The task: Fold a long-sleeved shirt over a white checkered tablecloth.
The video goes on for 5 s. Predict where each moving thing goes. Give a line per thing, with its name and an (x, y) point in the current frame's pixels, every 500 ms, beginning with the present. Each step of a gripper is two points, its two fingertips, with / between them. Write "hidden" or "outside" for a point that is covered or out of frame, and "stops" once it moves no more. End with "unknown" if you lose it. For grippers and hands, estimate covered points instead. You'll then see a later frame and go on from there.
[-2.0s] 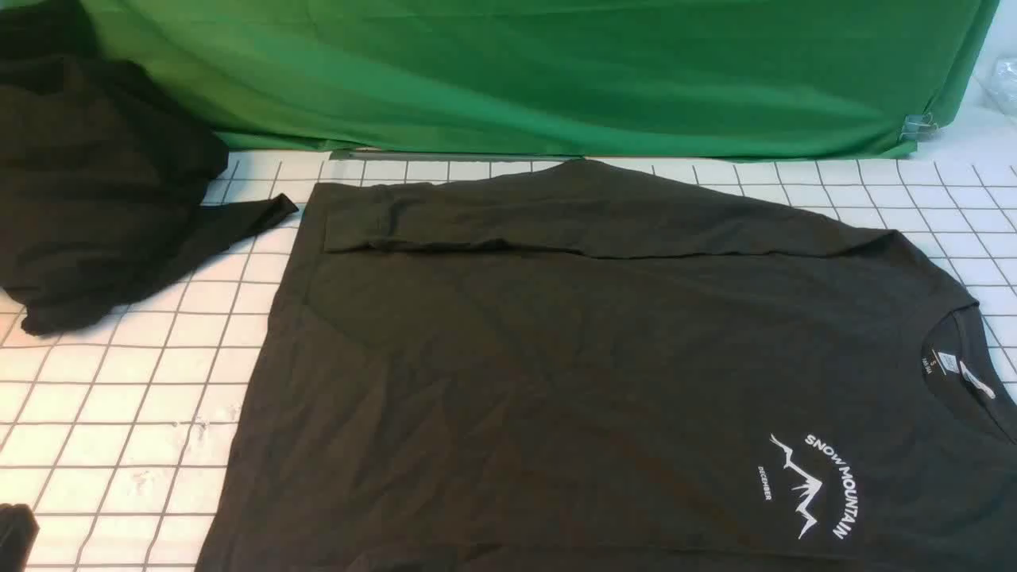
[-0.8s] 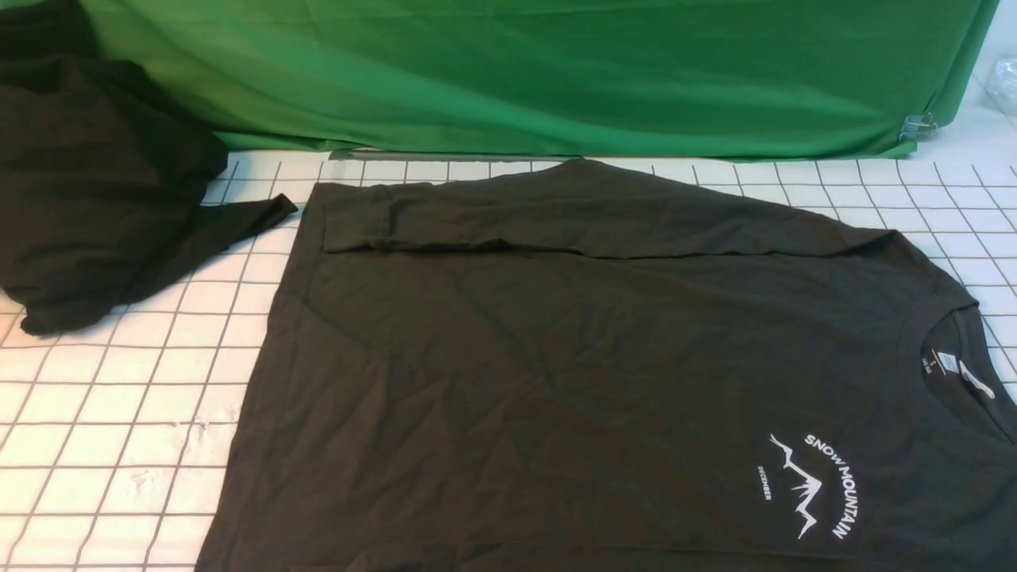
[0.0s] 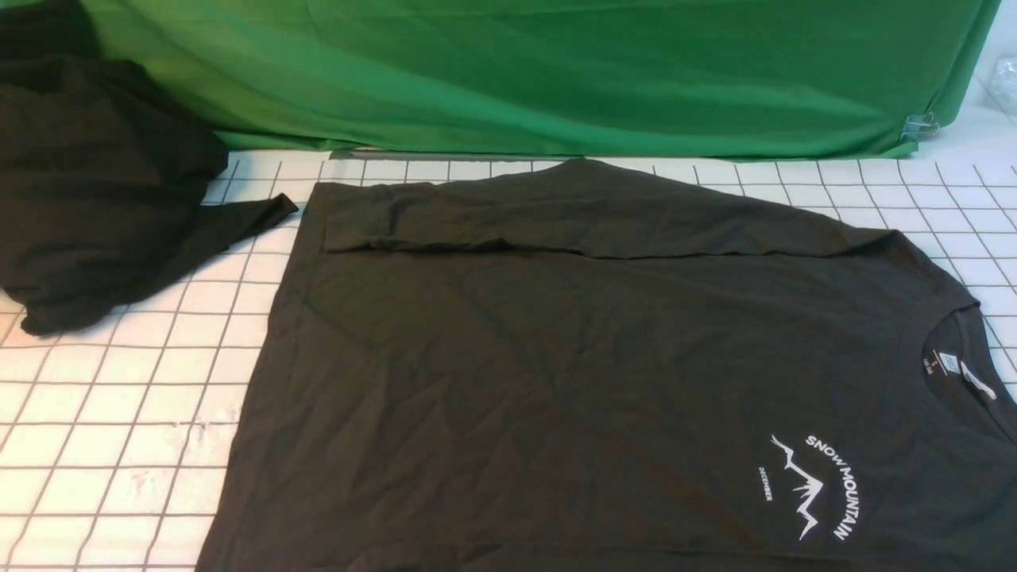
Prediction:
robot's left gripper: outside (162, 417)/(162, 417) outside (278, 566)/outside outside (367, 432)/(370, 433) (364, 270)/(367, 272) (333, 270)/(370, 291) (293, 156)/(342, 161) (326, 225)/(366, 224) (355, 224)/(360, 224)
robot's right gripper: outside outside (927, 393)/(928, 392) (908, 352)/(909, 352) (907, 348)/(908, 348) (906, 347)/(907, 347) (889, 351)/(890, 351) (886, 352)/(887, 352) (891, 370)/(892, 370) (891, 370)/(892, 370) (888, 357)/(889, 357)

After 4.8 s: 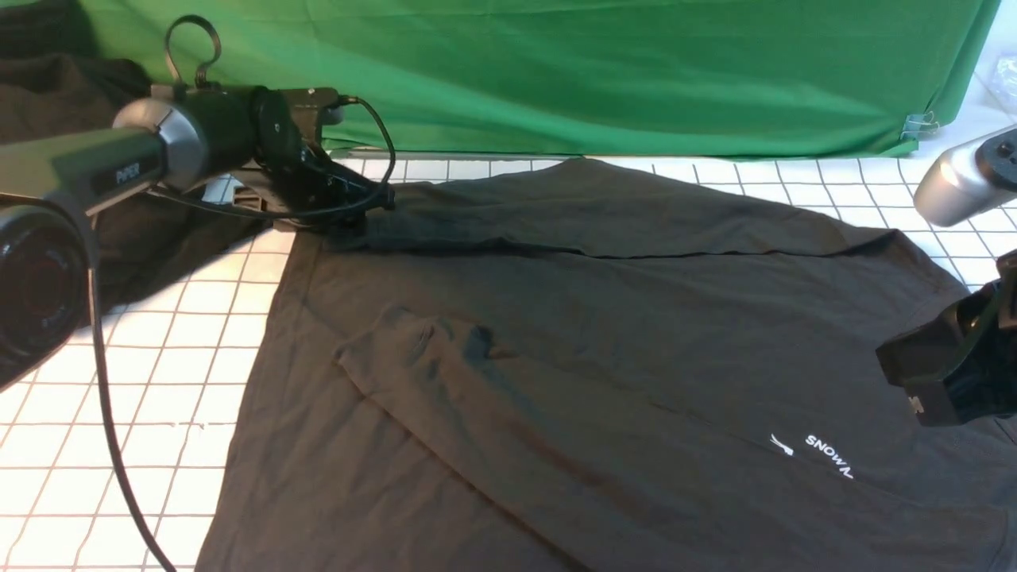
robot's left gripper: (335, 227)/(365, 227) (362, 193)/(365, 193) (363, 201)/(366, 201) (317, 440)/(325, 440) (240, 435)/(292, 443) (387, 436)/(388, 436) (382, 462)/(382, 462) (263, 462)/(263, 462) outside outside outside
robot's right gripper: (890, 364)/(891, 364) (895, 353)/(896, 352) (1001, 290)/(1004, 289) (990, 292)/(995, 290) (984, 304)/(987, 303) (818, 269)/(818, 269) (750, 265)/(750, 265) (845, 118)/(845, 118) (945, 364)/(953, 363) (955, 479)/(965, 476) (949, 455)/(960, 452)

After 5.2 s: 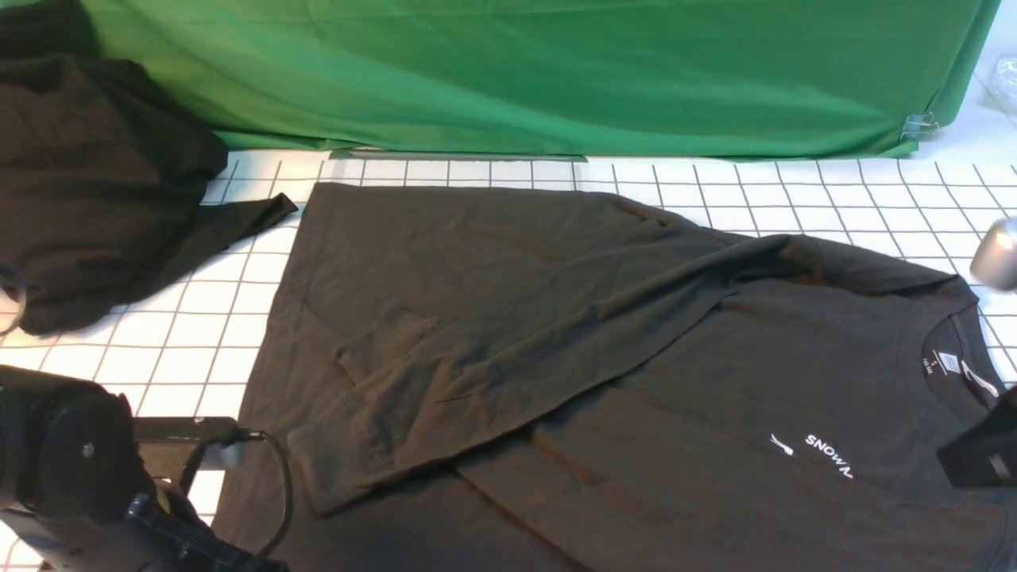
black long-sleeved shirt: (607, 402) (597, 407) (596, 408) (594, 406) (592, 404) (598, 355) (593, 329) (563, 302) (564, 310) stops
robot's left gripper: outside outside outside outside outside (280, 216)/(284, 216) (274, 236)/(277, 235) (240, 199)/(243, 198) (192, 154)/(242, 147) (337, 255)/(338, 255) (336, 363)/(337, 363)
robot's right gripper: (952, 469)/(961, 465) outside outside outside outside (787, 318)/(792, 312) (702, 221)/(707, 217) (649, 206)/(671, 186) (685, 207)/(723, 180) (924, 228)/(931, 227) (876, 315)/(920, 303)

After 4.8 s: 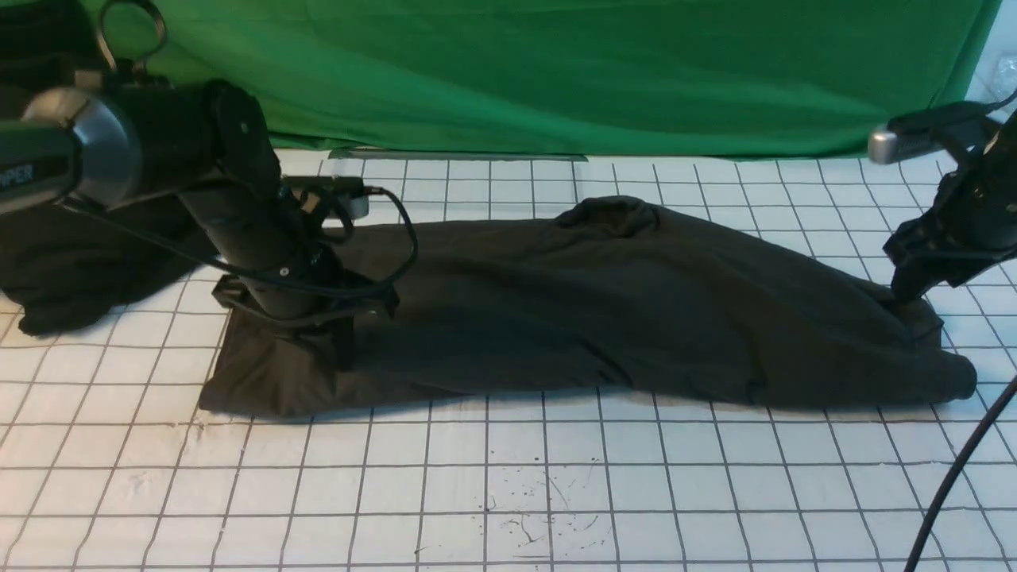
black long-sleeved shirt: (564, 311) (564, 311) (583, 305) (575, 308) (572, 310) (572, 310) (566, 313) (532, 329) (522, 331) stops
robot's left gripper: (347, 359)/(347, 359) (335, 363)/(336, 363) (335, 363)/(336, 363) (325, 354)/(326, 354) (223, 303)/(225, 303) (222, 357)/(270, 364) (217, 377)/(220, 377) (158, 412)/(175, 414) (65, 390)/(140, 407) (48, 358)/(55, 359) (183, 365)/(186, 365)
robot's right gripper: (900, 293)/(944, 282) (863, 333)/(899, 324) (917, 247)/(919, 246) (899, 257)/(939, 250) (942, 137)/(990, 133) (897, 142)/(941, 136) (897, 144)/(940, 137) (905, 144)/(949, 137) (915, 218)/(978, 214) (856, 319)/(936, 321) (839, 363)/(906, 364)

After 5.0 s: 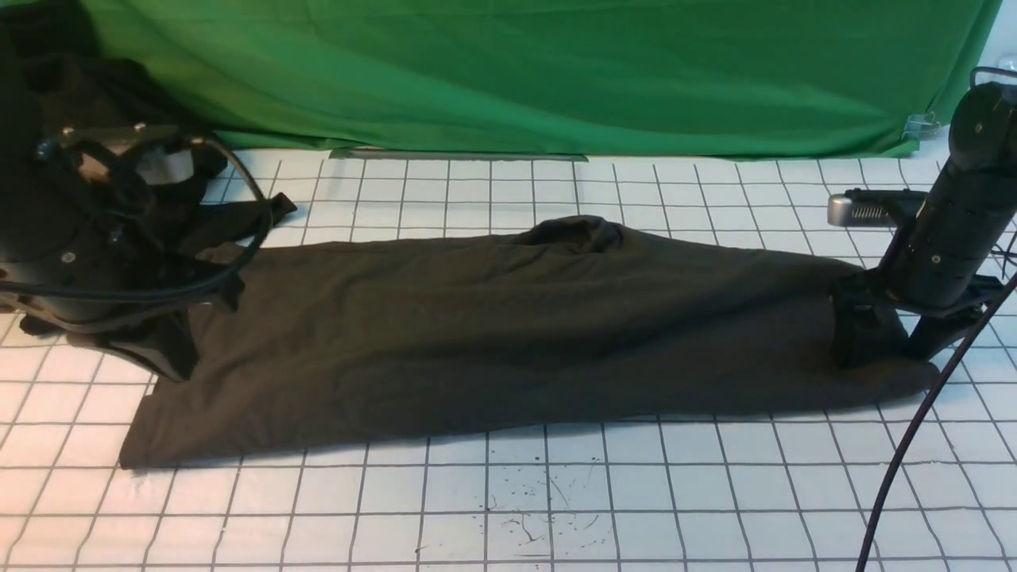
black long-sleeved shirt: (516, 337) (540, 338) (529, 344) (518, 350) (508, 354) (507, 354) (507, 354) (505, 355) (498, 354) stops
robot's left gripper: (183, 365)/(186, 365) (175, 326)/(178, 326) (118, 285)/(121, 286) (141, 278)/(144, 278) (142, 282)/(145, 282) (141, 281)/(144, 281) (251, 308)/(254, 308) (385, 337)/(387, 337) (337, 343)/(339, 343) (225, 135)/(228, 135) (8, 420)/(11, 421)
robot's right gripper: (839, 363)/(906, 364) (930, 346)/(935, 346) outside (559, 180)/(564, 180) (350, 308)/(358, 307) (319, 297)/(374, 279) (641, 177)/(643, 177) (628, 348)/(629, 347) (639, 405)/(640, 405) (748, 141)/(750, 141) outside

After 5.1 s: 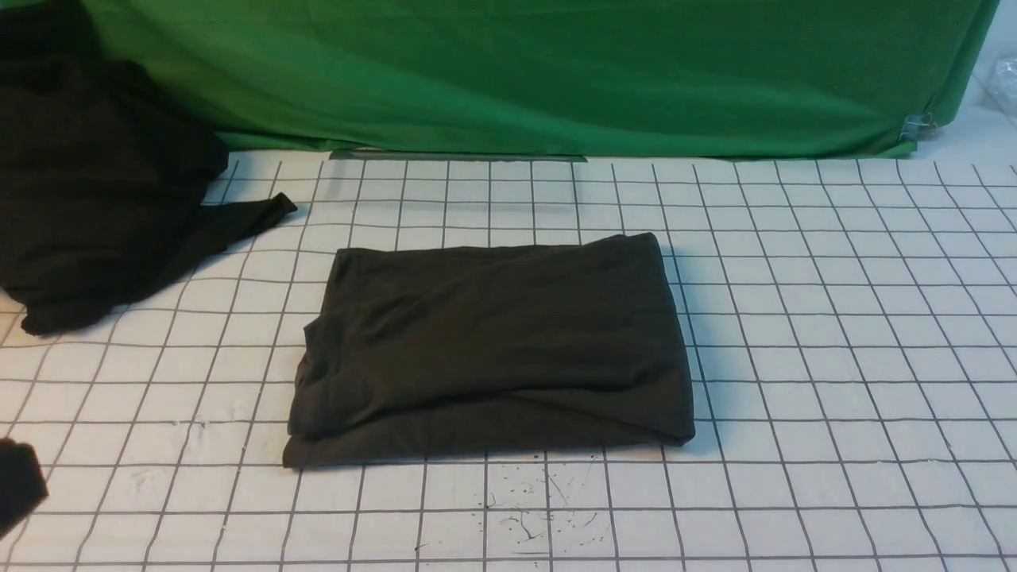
robot's left gripper: (10, 470)/(13, 471) (38, 498)/(40, 499) (34, 494)/(37, 495) outside (5, 483)/(8, 483) (10, 521)/(13, 522) stops

